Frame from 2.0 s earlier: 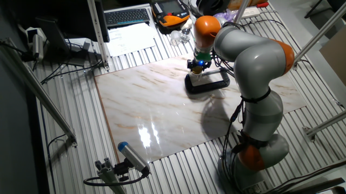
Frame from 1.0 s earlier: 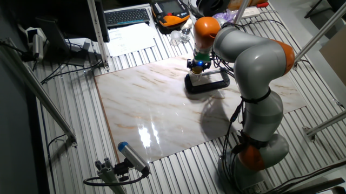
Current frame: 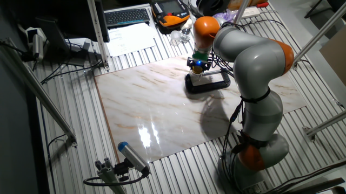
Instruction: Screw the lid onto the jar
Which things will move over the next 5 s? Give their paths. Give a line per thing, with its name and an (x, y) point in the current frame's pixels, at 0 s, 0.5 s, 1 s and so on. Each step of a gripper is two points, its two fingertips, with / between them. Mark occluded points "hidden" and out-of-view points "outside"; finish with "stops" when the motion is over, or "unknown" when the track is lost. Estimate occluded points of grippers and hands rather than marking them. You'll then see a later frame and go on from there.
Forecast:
gripper: (191, 69)/(201, 71) (191, 69)/(201, 71) (190, 68)/(203, 71) (190, 67)/(203, 70) (191, 66)/(205, 67) (189, 67)/(203, 65) stops

